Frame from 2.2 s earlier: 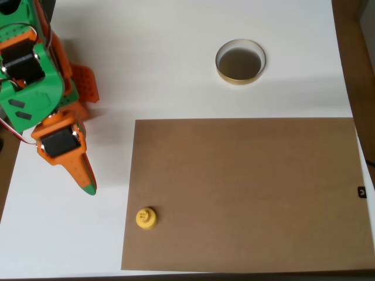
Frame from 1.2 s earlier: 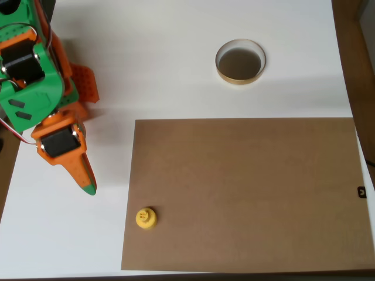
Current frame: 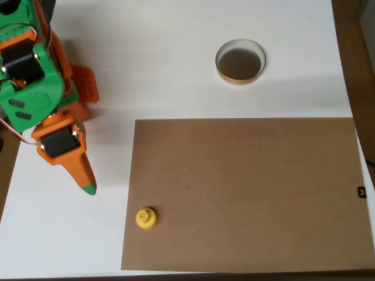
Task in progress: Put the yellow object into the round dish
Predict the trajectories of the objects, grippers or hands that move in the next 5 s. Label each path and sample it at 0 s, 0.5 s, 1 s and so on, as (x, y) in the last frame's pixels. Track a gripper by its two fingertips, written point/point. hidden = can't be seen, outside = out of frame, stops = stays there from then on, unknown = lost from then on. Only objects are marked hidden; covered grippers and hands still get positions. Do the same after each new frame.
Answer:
gripper: (95, 193)/(95, 193) (95, 193)/(95, 193) (95, 193)/(95, 193) (95, 193)/(95, 193) (95, 193)/(95, 193) (95, 193)/(95, 193) (93, 197)/(92, 203) (102, 188)/(104, 200) (123, 191)/(138, 210) (134, 203)/(156, 235) (139, 203)/(162, 234)

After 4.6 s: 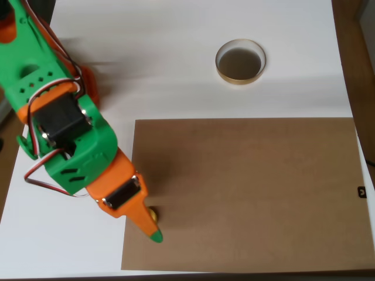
small yellow peg: (146, 218) (146, 218) (146, 218) hidden hidden hidden (174, 142) (185, 115) (200, 81) (215, 54) (233, 50)
gripper: (134, 205)/(157, 238) (140, 202)/(163, 232) (142, 206)/(161, 230) (141, 210)/(151, 225) (141, 211)/(148, 220) (147, 197)/(155, 206) (168, 156)/(178, 160) (187, 98)/(199, 96) (195, 65)/(206, 61) (207, 63)/(218, 59) (226, 58)/(236, 53)

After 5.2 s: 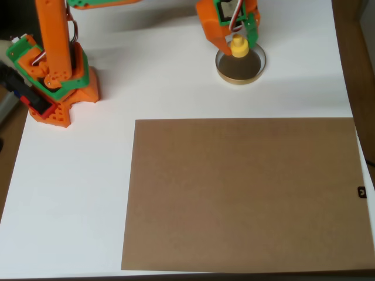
small yellow peg: (239, 47) (238, 52) (238, 56) (238, 59) stops
gripper: (234, 54)/(245, 49) (232, 58)/(243, 54) (228, 58)/(246, 52) (229, 51)/(255, 39) (195, 72)/(224, 58) (161, 127)/(187, 125) (134, 179)/(149, 189) (113, 189)/(121, 199) (92, 191)/(94, 199) (87, 194)/(87, 204) (83, 197)/(82, 204)

